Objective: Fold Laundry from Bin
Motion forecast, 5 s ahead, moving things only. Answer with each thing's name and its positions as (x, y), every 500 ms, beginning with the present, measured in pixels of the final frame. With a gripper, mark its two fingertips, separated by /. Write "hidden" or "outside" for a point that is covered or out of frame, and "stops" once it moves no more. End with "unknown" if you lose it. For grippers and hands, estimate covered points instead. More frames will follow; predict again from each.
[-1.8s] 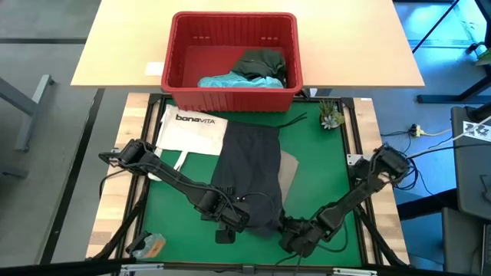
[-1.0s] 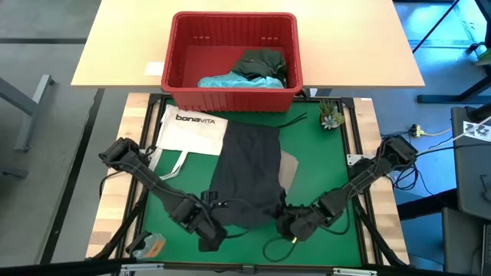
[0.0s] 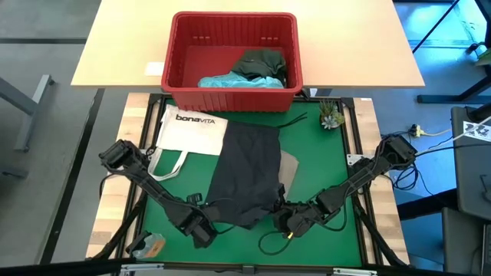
left gripper: (214, 207)/(219, 215) (215, 206)/(218, 209) (220, 192)/(222, 195) (227, 172)/(228, 175) (234, 145)/(234, 148) (236, 127)/(236, 130) (238, 123)/(239, 126) (237, 122)/(238, 126) (235, 119)/(227, 129) (236, 128)/(228, 137) (234, 148)/(228, 157)
right gripper: (275, 205)/(274, 209) (276, 204)/(274, 207) (277, 191)/(276, 194) (277, 174)/(275, 177) (274, 153)/(273, 156) (273, 140)/(273, 143) (272, 135)/(272, 138) (272, 133)/(272, 139) (274, 129)/(278, 140) (278, 135)/(282, 147) (276, 155)/(280, 167)

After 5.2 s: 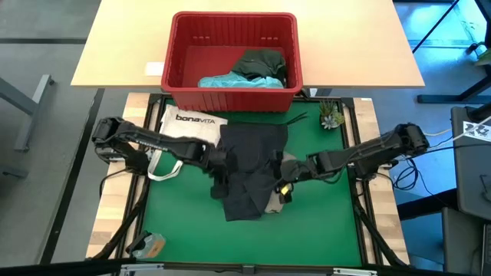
left gripper: (232, 159)/(227, 168) (228, 183)/(222, 192) (224, 196)/(219, 205) (222, 199)/(219, 210) (223, 198)/(221, 208) (224, 198)/(225, 208) (230, 207)/(233, 216) (231, 211)/(234, 217) (232, 215)/(235, 219) (230, 213)/(232, 217) (225, 192)/(226, 195)
right gripper: (274, 166)/(278, 178) (262, 176)/(268, 186) (248, 174)/(256, 184) (244, 174)/(251, 182) (248, 177)/(251, 181) (254, 181)/(256, 184) (264, 195)/(266, 198) (267, 198)/(268, 201) (270, 200)/(270, 203) (277, 205)/(276, 209) (281, 191)/(280, 194)

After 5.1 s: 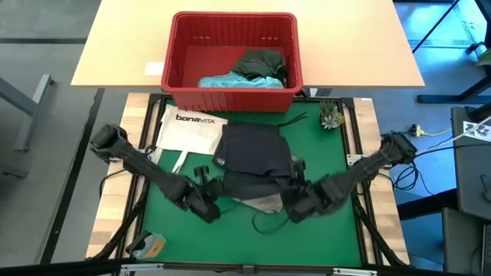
dark navy drawstring pants: (254, 161) (254, 153) (254, 146) (254, 143) (253, 140) (253, 143) stops
left gripper: (223, 185)/(225, 188) (227, 153)/(228, 156) (229, 128)/(230, 131) (230, 125)/(231, 128) (230, 123)/(231, 126) (232, 124)/(228, 132) (233, 134)/(228, 144) (233, 148)/(228, 159) (231, 155)/(228, 165) stops
right gripper: (282, 185)/(280, 188) (277, 150)/(277, 153) (275, 125)/(276, 128) (276, 120)/(277, 123) (276, 115)/(279, 120) (279, 118)/(285, 126) (280, 135)/(285, 146) (278, 154)/(281, 166) (275, 160)/(277, 171) (275, 163)/(276, 169) (278, 163)/(279, 167)

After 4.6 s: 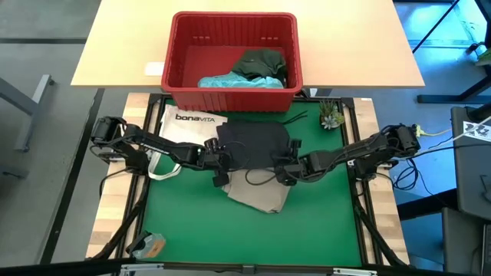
left gripper: (229, 157)/(228, 163) (230, 157)/(228, 163) (230, 158)/(229, 162) (230, 158)/(229, 162) (232, 160)/(230, 164) (232, 160)/(230, 167) (232, 157)/(230, 167) (234, 151)/(232, 161) (235, 146)/(232, 157) (236, 145)/(235, 155) (237, 146)/(237, 152)
right gripper: (275, 163)/(276, 168) (279, 163)/(280, 167) (283, 163)/(283, 167) (285, 163)/(285, 167) (280, 164)/(281, 171) (274, 167)/(275, 176) (268, 169)/(269, 180) (265, 168)/(267, 179) (265, 168)/(266, 179) (264, 168)/(265, 176) (263, 169)/(264, 173)

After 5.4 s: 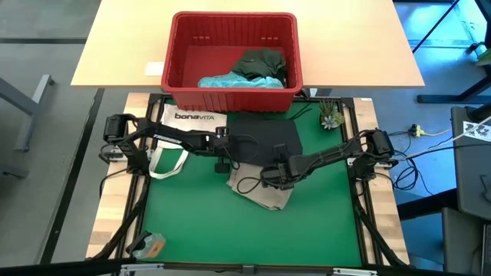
dark navy drawstring pants: (263, 142) (264, 144) (264, 150) (266, 165) (269, 166) (266, 181) (262, 196) (259, 206) (257, 213) stops
folded beige garment: (265, 175) (264, 177) (263, 183) (261, 200) (261, 204) (260, 203) (259, 202) (258, 208) stops
left gripper: (239, 145)/(239, 148) (240, 145)/(240, 148) (242, 150)/(241, 153) (242, 165)/(241, 168) (243, 161)/(242, 164) (237, 174)/(236, 177) (231, 187)/(229, 190) (227, 192)/(226, 195) (227, 191)/(221, 201) (234, 198)/(227, 209) (242, 209)/(234, 219)
right gripper: (263, 169)/(264, 172) (274, 166)/(274, 169) (283, 169)/(283, 172) (287, 188)/(286, 192) (289, 188)/(288, 191) (282, 206)/(280, 209) (275, 224)/(273, 227) (270, 233)/(268, 237) (269, 238)/(272, 246) (268, 236)/(272, 247) (268, 231)/(271, 242)

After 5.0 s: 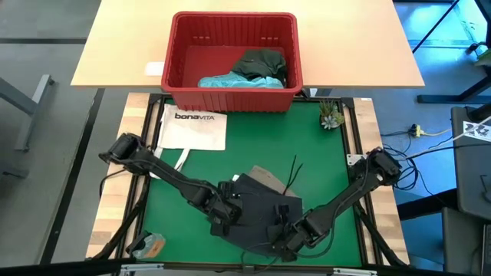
dark navy drawstring pants: (258, 215) (265, 198) (270, 166) (268, 151) (267, 139) stops
folded beige garment: (258, 209) (265, 196) (268, 164) (268, 151) (269, 141) stops
left gripper: (242, 209)/(234, 219) (252, 204)/(245, 213) (258, 172)/(252, 181) (258, 156)/(252, 164) (258, 142)/(251, 150) (252, 134)/(244, 144) (249, 129)/(241, 139) (249, 127)/(241, 137) (248, 125)/(241, 134) (246, 121)/(240, 130) (244, 118)/(239, 125)
right gripper: (268, 231)/(271, 242) (269, 214)/(273, 224) (265, 186)/(269, 196) (267, 166)/(271, 176) (269, 149)/(274, 158) (273, 144)/(278, 154) (275, 142)/(279, 152) (275, 136)/(280, 146) (277, 132)/(281, 142) (278, 137)/(283, 146) (280, 142)/(284, 151)

